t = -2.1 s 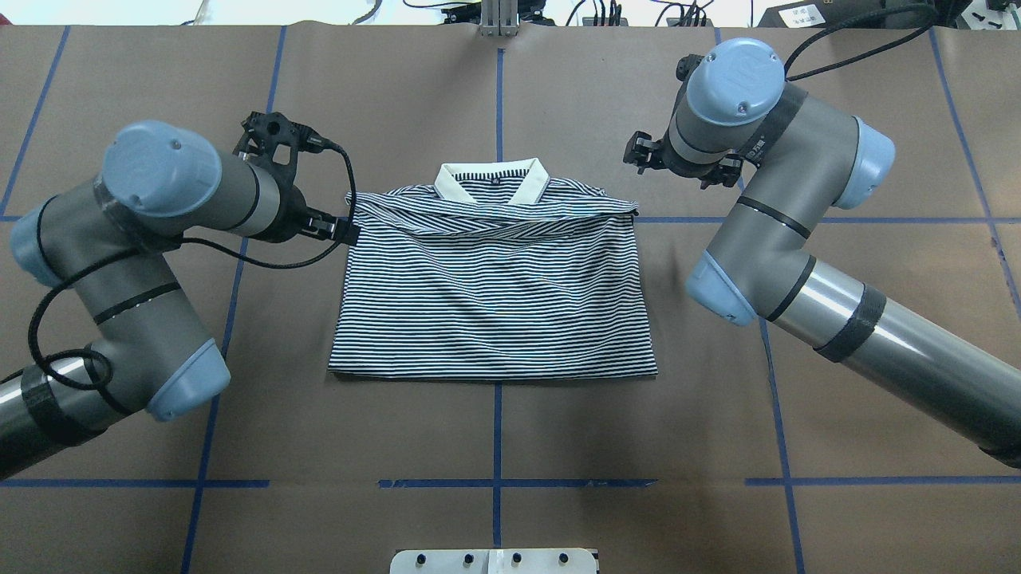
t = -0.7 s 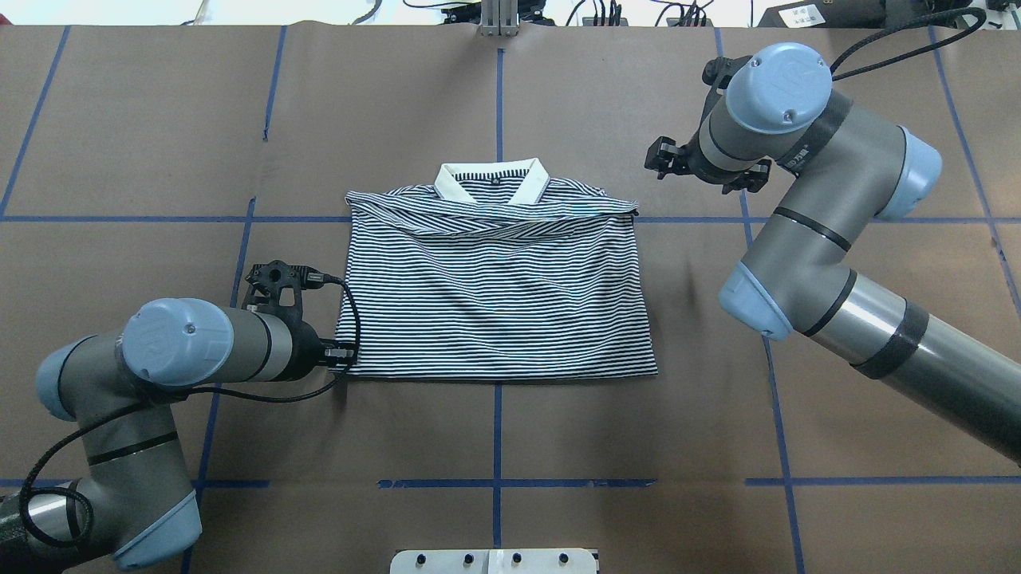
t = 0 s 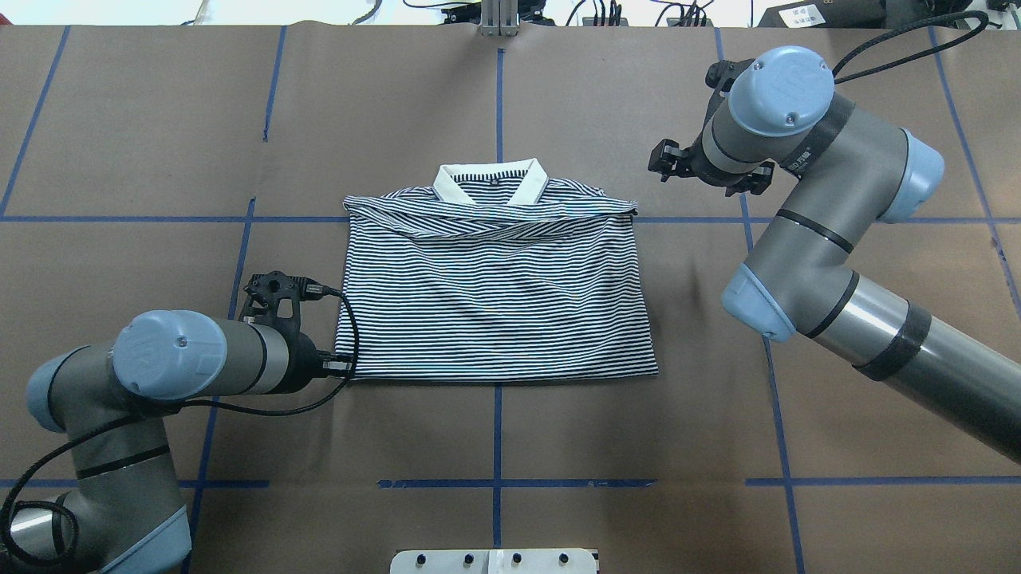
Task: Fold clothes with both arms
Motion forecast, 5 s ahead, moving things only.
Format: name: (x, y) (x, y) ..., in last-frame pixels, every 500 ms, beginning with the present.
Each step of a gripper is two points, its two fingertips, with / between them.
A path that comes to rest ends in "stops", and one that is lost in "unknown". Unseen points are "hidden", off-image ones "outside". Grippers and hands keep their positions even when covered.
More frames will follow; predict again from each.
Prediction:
striped polo shirt: (493, 284) (474, 274) (435, 241) (412, 207) (412, 207) (412, 207) (412, 207) (412, 207) (414, 207) (450, 216) (495, 234)
robot's left gripper: (344, 363)/(345, 363) (300, 294)/(301, 294) (291, 164)/(292, 164) (288, 109)/(290, 109) (256, 107)/(297, 126) (264, 115)/(311, 135) (269, 123)/(316, 141) (268, 124)/(315, 142) (269, 124)/(316, 142) (277, 127)/(324, 145) (281, 132)/(328, 151)
robot's right gripper: (666, 176)/(724, 189) (666, 177)/(724, 190) (664, 176)/(722, 192) (660, 173)/(718, 192) (613, 183)/(662, 212) (547, 167)/(574, 191) (522, 170)/(549, 193) (518, 185)/(542, 206) (528, 194)/(532, 197) (563, 203)/(566, 205) (622, 254)/(625, 257)

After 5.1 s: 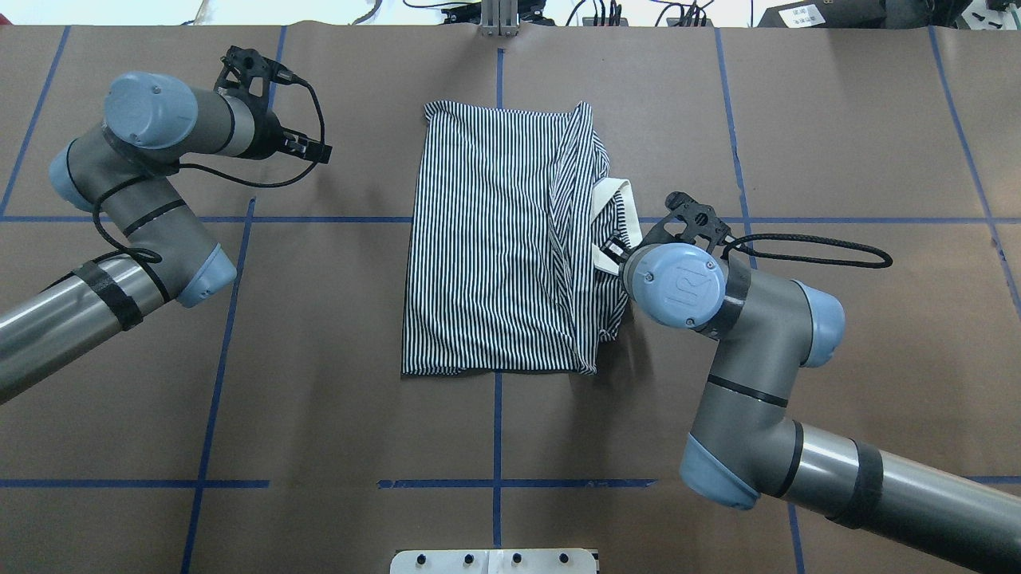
robot's left gripper: (282, 133)/(329, 152) (284, 136)/(330, 155) (279, 143)/(326, 162) (279, 143)/(325, 163) (278, 145)/(324, 164) (275, 149)/(322, 168) (281, 156)/(328, 173) (282, 161)/(329, 177) (279, 164)/(326, 180) stops
robot's right gripper: (631, 265)/(635, 267) (625, 270)/(657, 286) (591, 308)/(652, 327) (569, 330)/(618, 337) (564, 336)/(594, 337) (585, 335)/(600, 334) (615, 334)/(627, 333) (615, 334)/(616, 334) (575, 315)/(598, 318) (581, 305)/(604, 306) (587, 305)/(596, 305)

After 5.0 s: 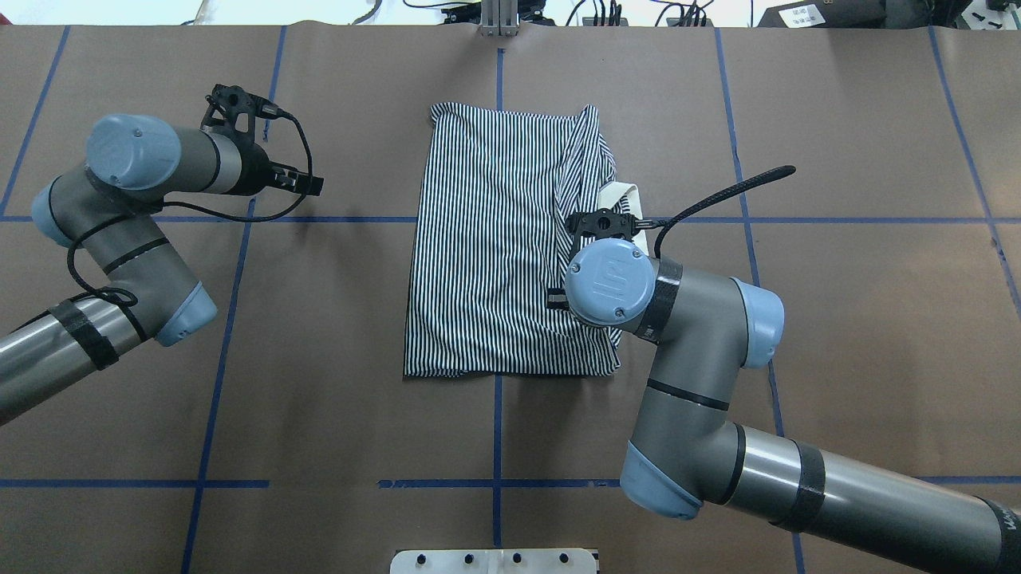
robot's left gripper: (274, 168)/(321, 184) (275, 168)/(322, 183) (276, 166)/(323, 182) (294, 168)/(342, 180) (368, 252)/(421, 249) (394, 325)/(435, 312) (408, 357)/(441, 344) (424, 372)/(446, 363) (436, 365)/(437, 364) stops
robot's right gripper: (586, 305)/(597, 305) (612, 302)/(613, 302) (634, 310)/(640, 311) (611, 288)/(664, 295) (629, 286)/(684, 306) (635, 281)/(689, 306) (638, 278)/(691, 304) (640, 276)/(693, 302) (640, 275)/(693, 302) (606, 289)/(644, 324) (598, 327)/(631, 357)

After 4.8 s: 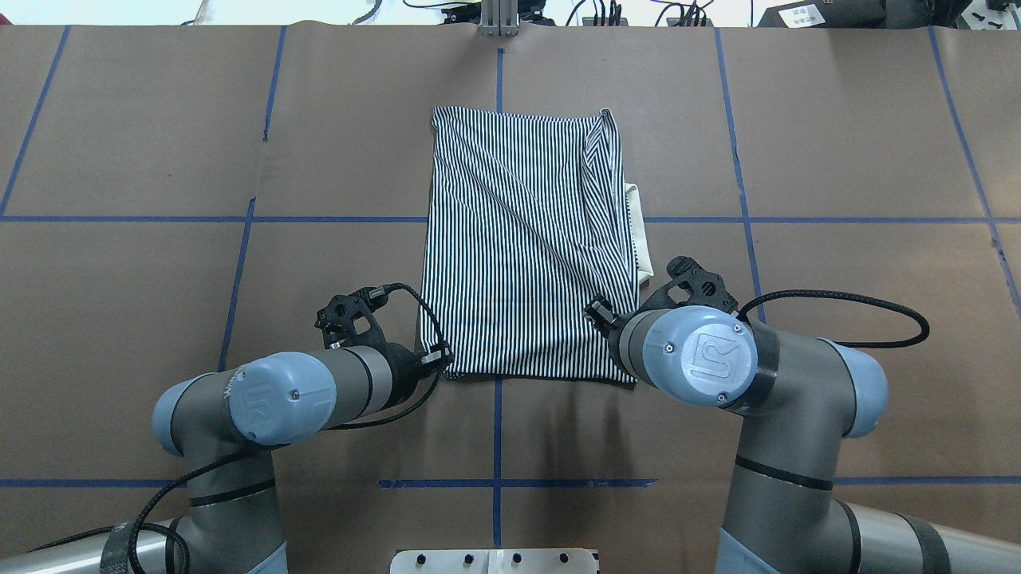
striped polo shirt: (528, 247) (528, 247) (528, 247) (528, 247) (528, 247) (528, 247) (528, 246) (527, 246) (516, 301) (510, 343) (507, 325)
robot's left gripper: (441, 361)/(441, 361) (441, 361)/(442, 361) (440, 361)/(441, 361) (440, 361)/(441, 361) (439, 361)/(440, 361) (439, 361)/(440, 361) (440, 361)/(441, 360) (439, 355)/(440, 355) (408, 374)/(410, 374) (386, 378)/(388, 377) (408, 275)/(409, 275)
robot's right gripper: (599, 322)/(631, 352) (594, 327)/(628, 359) (590, 321)/(631, 359) (584, 322)/(624, 359) (587, 326)/(624, 361) (591, 331)/(615, 353) (593, 329)/(600, 335) (589, 324)/(592, 327) (581, 375)/(585, 378) (587, 412)/(591, 416) (580, 317)/(583, 320)

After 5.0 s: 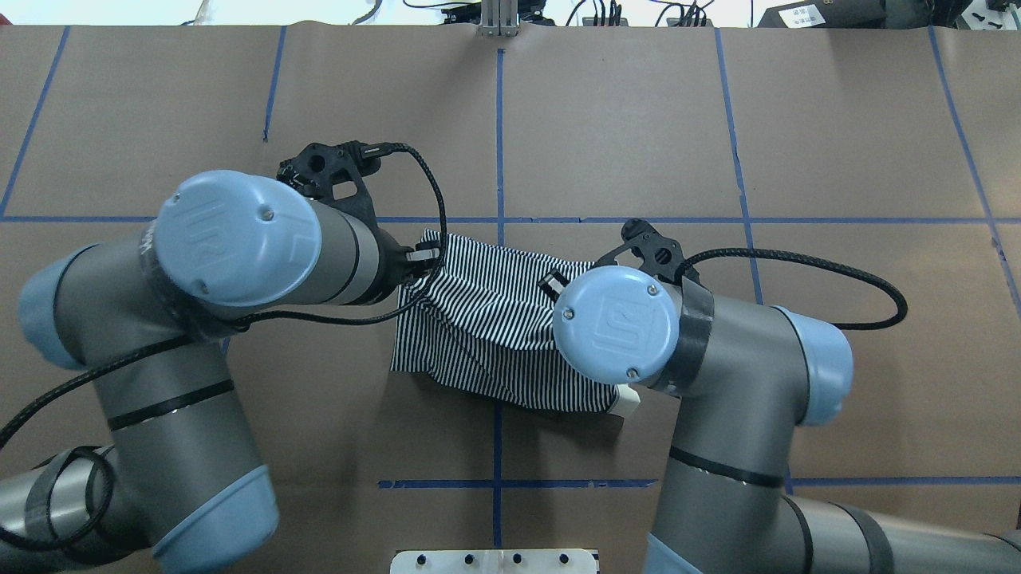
striped polo shirt: (507, 325) (508, 313) (509, 307) stops
robot's left gripper: (408, 276)/(409, 275) (426, 224)/(428, 223) (430, 212)/(431, 212) (376, 184)/(410, 188) (329, 170)/(387, 181) (328, 170)/(386, 179) (327, 171)/(385, 180) (328, 180)/(386, 188) (271, 187)/(329, 208) (93, 153)/(154, 192) outside
robot's right gripper: (580, 317)/(583, 321) (569, 264)/(572, 267) (573, 257)/(576, 260) (554, 242)/(590, 269) (515, 275)/(568, 304) (512, 271)/(564, 292) (565, 200)/(614, 219) (614, 153)/(668, 167) (723, 161)/(784, 163) (917, 188)/(982, 178) outside

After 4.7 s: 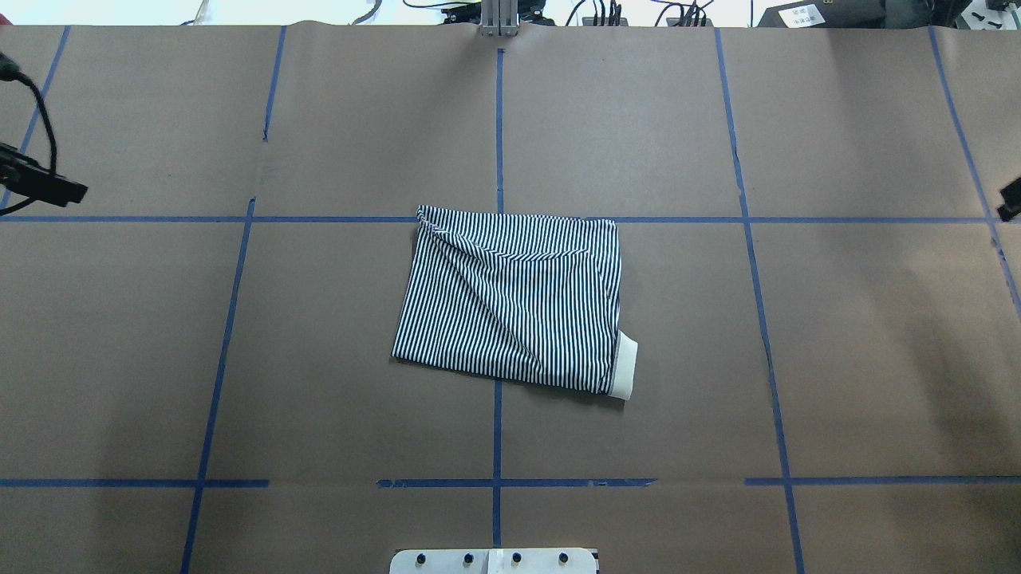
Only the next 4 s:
robot's left gripper: (22, 158)/(86, 194) outside outside outside outside outside outside outside outside
robot's right gripper: (996, 215)/outside outside outside outside outside outside outside outside outside

